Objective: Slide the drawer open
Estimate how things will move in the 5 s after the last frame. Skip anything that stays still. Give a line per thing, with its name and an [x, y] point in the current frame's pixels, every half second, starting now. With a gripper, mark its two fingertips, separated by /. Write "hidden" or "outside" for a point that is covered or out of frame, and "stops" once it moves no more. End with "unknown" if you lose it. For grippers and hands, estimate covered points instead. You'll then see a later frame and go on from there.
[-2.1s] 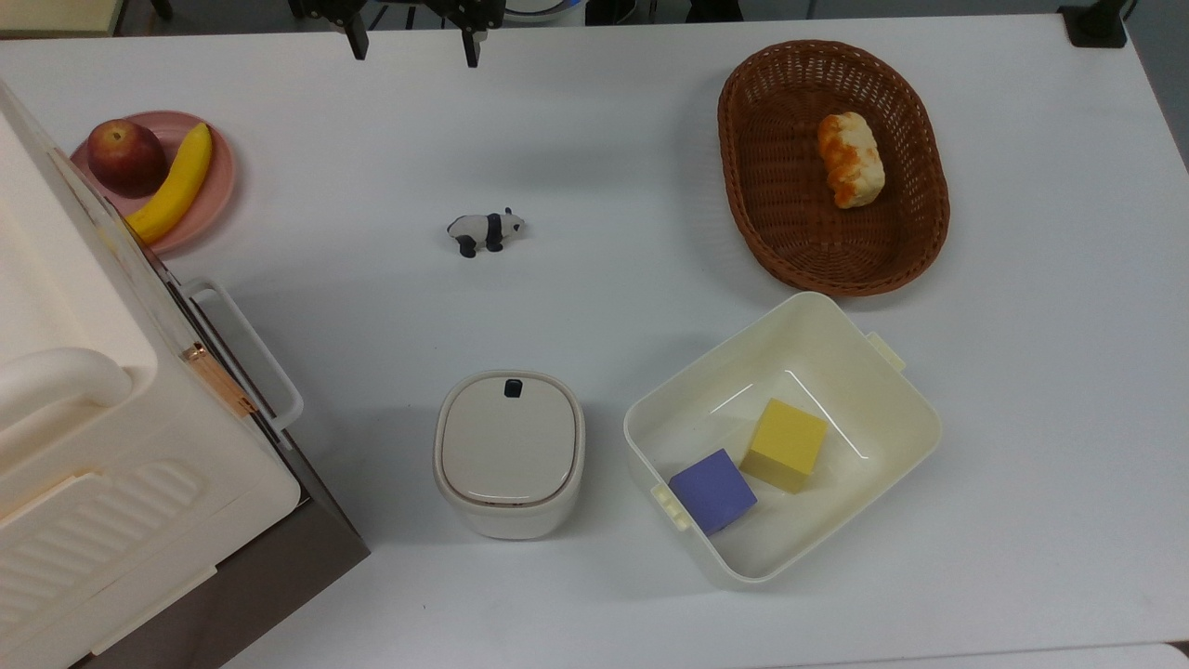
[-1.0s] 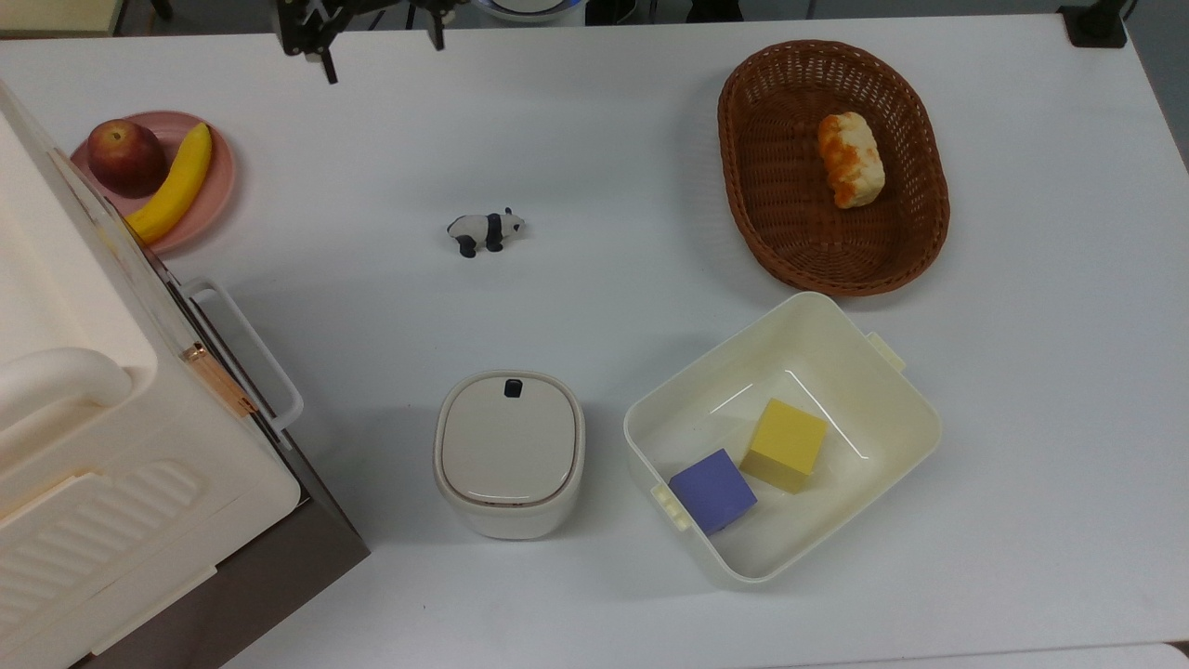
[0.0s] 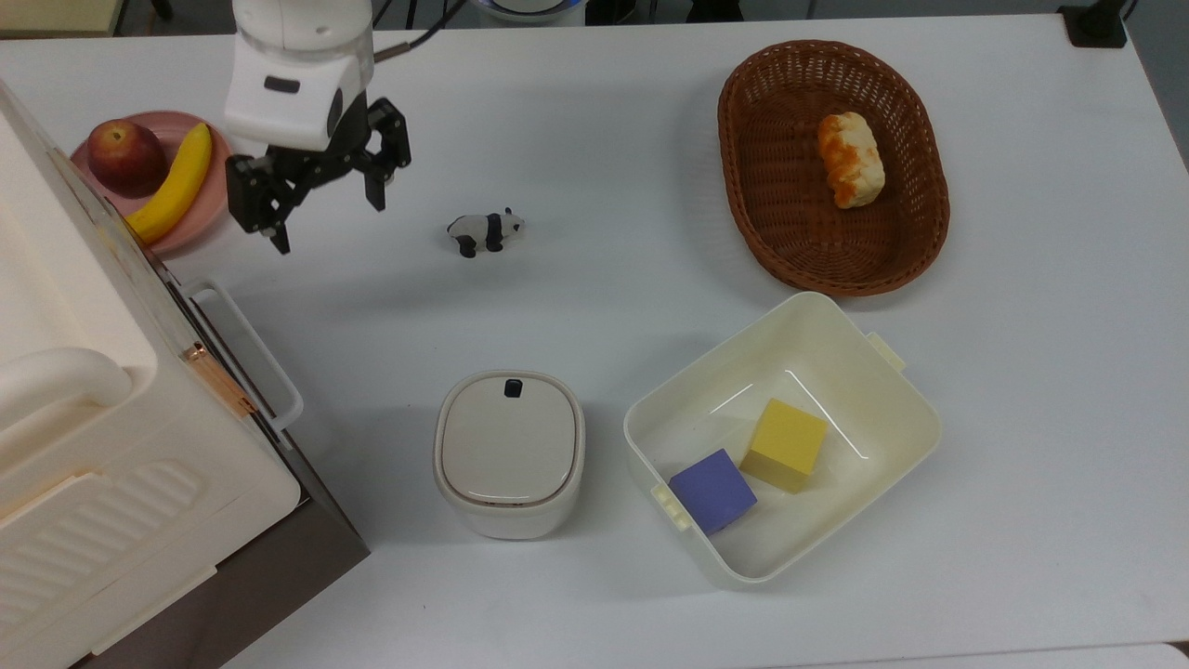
gripper: [285, 242]/[373, 204] [282, 266]/[376, 237] [239, 281]/[337, 255] [223, 310]/[322, 284] [220, 323]/[319, 297] [222, 326]/[319, 298] [225, 330]/[320, 300] [227, 334]/[320, 303] [233, 345]/[311, 319] stops

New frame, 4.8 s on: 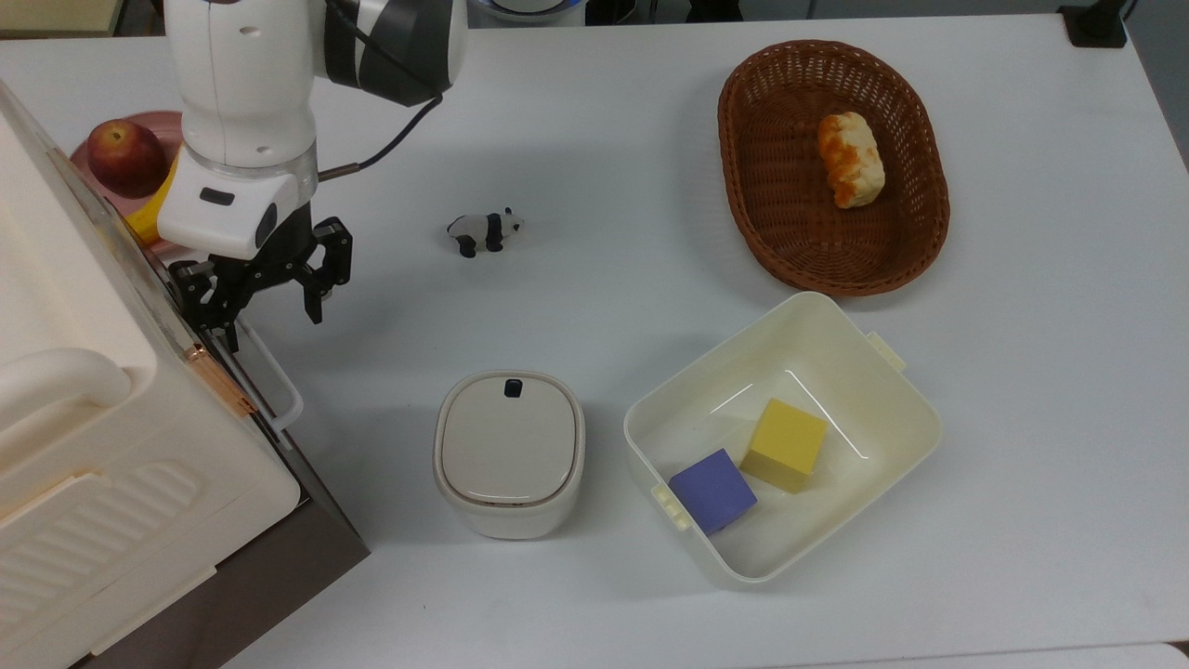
wooden drawer with white handle: [151, 414] [151, 414] [151, 414] [151, 414] [151, 414] [151, 414] [156, 410] [163, 405] [167, 403] [174, 398] [194, 384]
gripper: [233, 346]/[310, 320] [235, 348]/[309, 324] [236, 348]/[311, 325] [236, 349]/[312, 327] [236, 349]/[312, 327] [236, 349]/[312, 328] [253, 350]/[300, 337] [260, 349]/[292, 340] [269, 347]/[283, 343] [272, 345]/[286, 341] [297, 327]/[311, 322]

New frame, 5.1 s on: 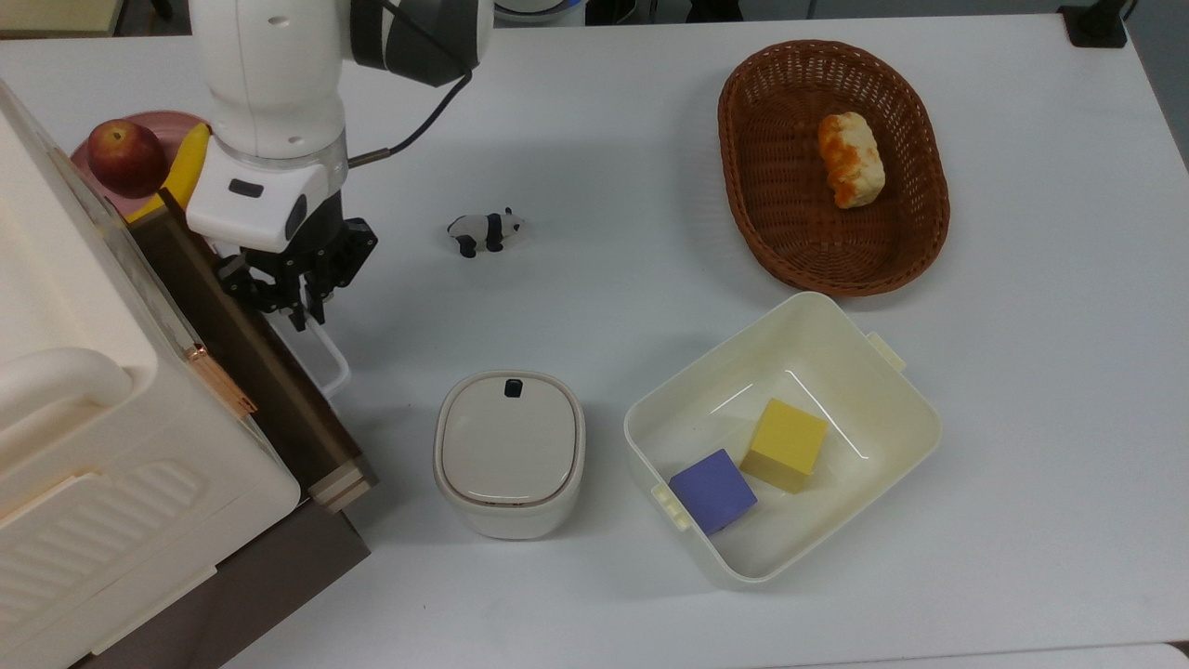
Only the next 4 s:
wooden drawer with white handle: [197, 383] [232, 355] [256, 336] [268, 329] stops
gripper: [301, 324]/[314, 320] [337, 298]/[348, 293] [363, 279]/[373, 275] [375, 272]/[385, 268] [362, 268]/[417, 240] [368, 264]/[421, 240] [380, 245]/[438, 222] [437, 159]/[540, 147] [425, 118]/[529, 133]

